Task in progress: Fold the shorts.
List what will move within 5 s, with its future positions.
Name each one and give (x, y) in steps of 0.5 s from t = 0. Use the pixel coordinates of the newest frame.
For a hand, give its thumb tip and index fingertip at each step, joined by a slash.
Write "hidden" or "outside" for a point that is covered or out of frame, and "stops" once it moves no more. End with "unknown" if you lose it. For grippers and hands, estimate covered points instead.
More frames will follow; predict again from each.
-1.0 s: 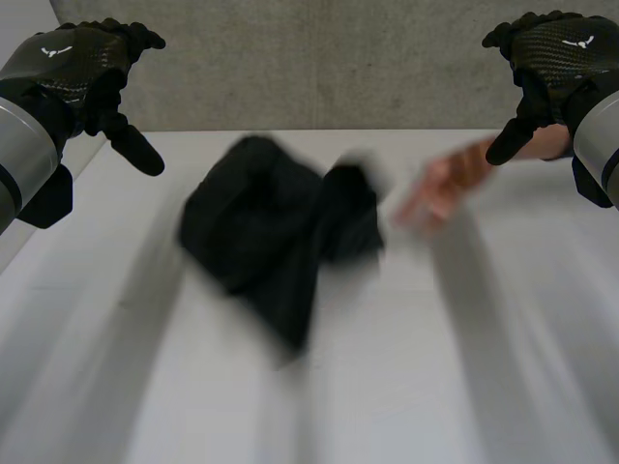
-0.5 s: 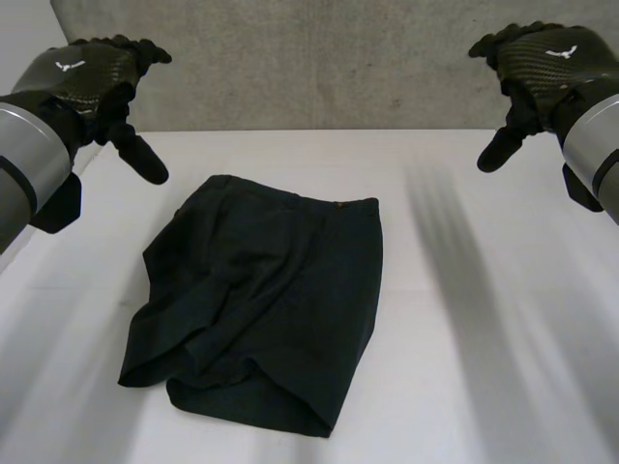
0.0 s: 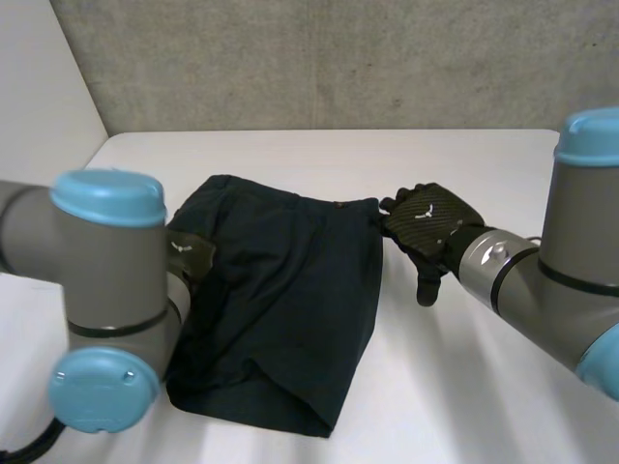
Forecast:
black shorts: (263, 301) (263, 301) (285, 317) (307, 333) (316, 336) (280, 298) (270, 288) (270, 288) (265, 261) (244, 159) (285, 209)
left robot hand: (194, 310)/(215, 251) (251, 272)/(268, 201) (242, 334)/(262, 249) (234, 396)/(257, 296) (238, 388)/(254, 314) (210, 257)/(220, 196) (198, 290)/(219, 213) (207, 382)/(224, 300) (176, 292)/(189, 243) (70, 49)/(81, 17) (157, 92)/(169, 31)
right robot hand: (426, 302)/(381, 205) (454, 276)/(415, 193) (441, 284)/(397, 205) (428, 292)/(379, 217) (413, 285)/(373, 237) (399, 278)/(375, 242) (361, 295)/(340, 253) (363, 296)/(342, 255) (375, 250)/(356, 215) (417, 51)/(400, 21) (410, 95)/(392, 39)

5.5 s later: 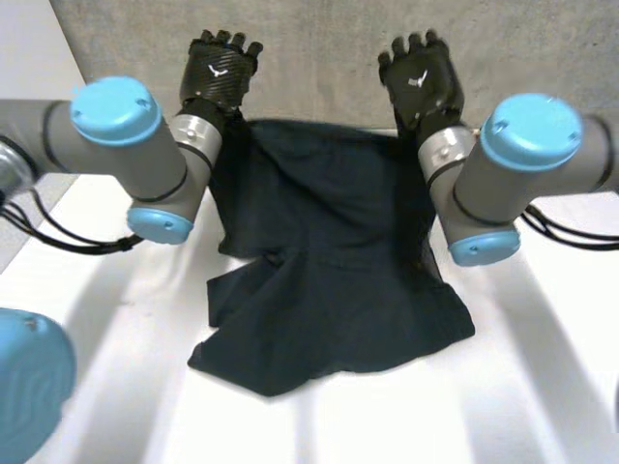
black shorts: (326, 260) (327, 269) (328, 273) (328, 270) (329, 263) (332, 251) (325, 247) (316, 100) (320, 202) (314, 305) (311, 323)
left robot hand: (243, 135)/(258, 45) (218, 286)/(238, 198) (208, 372)/(230, 291) (220, 362)/(241, 296) (219, 338)/(238, 295) (194, 293)/(211, 272) (195, 266)/(213, 239) (172, 120)/(183, 96) (196, 259)/(213, 237) (167, 418)/(197, 372) (197, 360)/(220, 317)
right robot hand: (404, 138)/(384, 57) (441, 272)/(409, 192) (463, 347)/(425, 272) (462, 334)/(426, 271) (465, 313)/(433, 266) (479, 282)/(454, 252) (447, 281)/(427, 249) (436, 137)/(417, 100) (427, 267)/(405, 235) (460, 389)/(423, 351) (461, 403)/(422, 363)

